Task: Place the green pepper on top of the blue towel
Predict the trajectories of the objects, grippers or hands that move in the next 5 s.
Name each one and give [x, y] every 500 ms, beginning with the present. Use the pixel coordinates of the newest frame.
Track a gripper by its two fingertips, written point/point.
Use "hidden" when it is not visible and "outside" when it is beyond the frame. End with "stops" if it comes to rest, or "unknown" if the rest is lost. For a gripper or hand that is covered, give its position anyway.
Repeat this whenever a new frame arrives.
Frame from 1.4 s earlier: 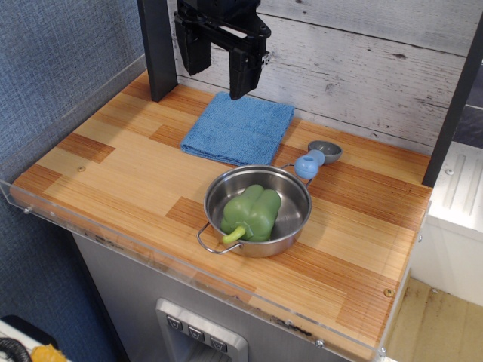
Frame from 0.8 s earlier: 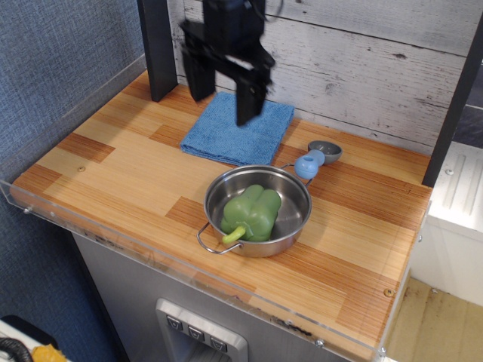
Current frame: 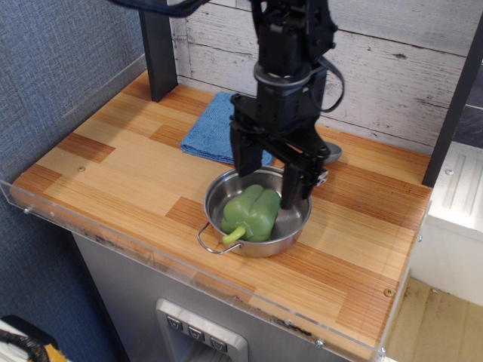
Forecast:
green pepper: [251, 214] [244, 217] [238, 221] [231, 224] [223, 159] [214, 96] [207, 109] [231, 126] [237, 129] [241, 131] [242, 132]
steel pot with two handles: [257, 210] [254, 215] [251, 220] [247, 225] stops
gray scoop with blue handle: [317, 158] [323, 164] [330, 170] [336, 176] [334, 177] [331, 177] stops
black robot gripper: [246, 173]/[289, 207] [235, 190]/[279, 221] [225, 206]/[268, 234] [214, 222]/[258, 248] [207, 160]/[251, 184] [200, 96]/[244, 118] [190, 107]/[232, 127] [214, 117]/[255, 138] [214, 114]/[254, 134] [204, 70]/[247, 86] [194, 66]/[239, 80]

